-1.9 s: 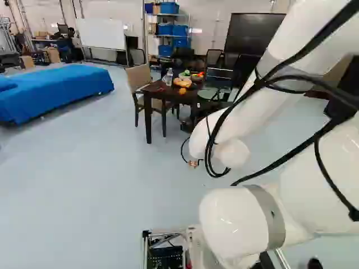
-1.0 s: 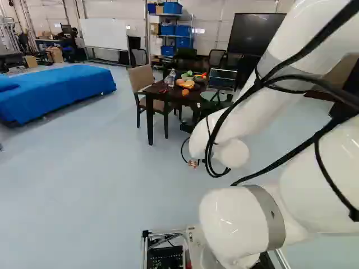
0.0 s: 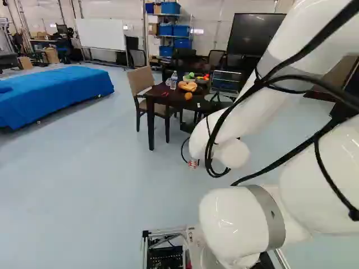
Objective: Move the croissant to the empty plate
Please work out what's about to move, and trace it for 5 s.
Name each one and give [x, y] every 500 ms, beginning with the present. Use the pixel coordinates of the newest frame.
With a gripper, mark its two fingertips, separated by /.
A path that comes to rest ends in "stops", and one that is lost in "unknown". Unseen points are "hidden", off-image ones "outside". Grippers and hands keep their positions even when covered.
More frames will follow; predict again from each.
golden croissant: [188, 96] [192, 99] [196, 101] [192, 104] [188, 108] [190, 112] [193, 116] [197, 119] [196, 122] [197, 124] [198, 125]

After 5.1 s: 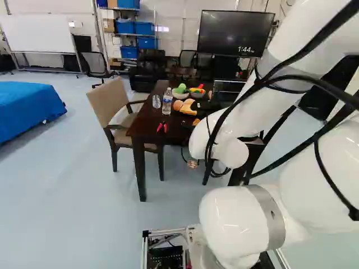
robot's right gripper: [185, 122]/[209, 122] [185, 122]/[209, 122] [185, 122]/[209, 122] [185, 122]/[209, 122] [185, 122]/[209, 121] [185, 114]/[208, 113] [184, 114]/[206, 114] [183, 115]/[205, 115] [184, 116]/[206, 116] [186, 117]/[207, 117] [188, 123]/[209, 123]

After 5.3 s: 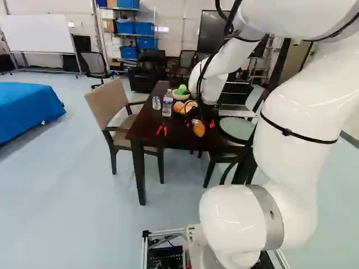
golden croissant: [199, 129] [199, 129] [199, 129] [199, 129] [199, 129] [200, 126] [204, 120] [211, 114] [219, 110] [228, 110] [237, 113]
robot's right gripper: [189, 126]/[211, 126] [189, 126]/[211, 126] [190, 126]/[209, 127] [192, 127]/[207, 127] [194, 128]/[204, 128] [195, 125]/[205, 125] [198, 117]/[208, 118] [205, 109]/[216, 110] [213, 108]/[224, 109] [222, 108]/[232, 110] [231, 110]/[242, 112]

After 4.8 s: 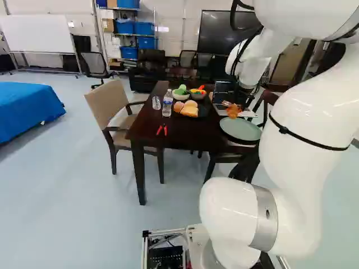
golden croissant: [233, 111] [241, 116] [243, 121] [242, 126] stops
robot's right gripper: [227, 109]/[238, 111] [237, 113]/[248, 115] [237, 118]/[248, 121] [235, 123]/[246, 126] [230, 120]/[252, 125] [231, 115]/[254, 120] [226, 110]/[250, 115] [218, 111]/[242, 115] [210, 112]/[234, 115] [202, 113]/[226, 115] [193, 113]/[217, 114]

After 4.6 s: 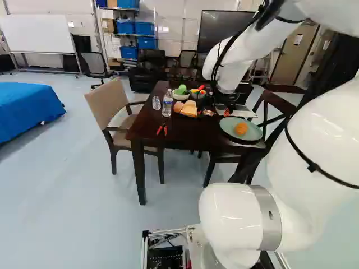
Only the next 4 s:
robot's right gripper: [200, 113]/[224, 114] [192, 113]/[215, 114] [187, 114]/[211, 114] [187, 114]/[210, 114] [187, 116]/[209, 116] [186, 117]/[208, 117] [185, 119]/[208, 119] stops

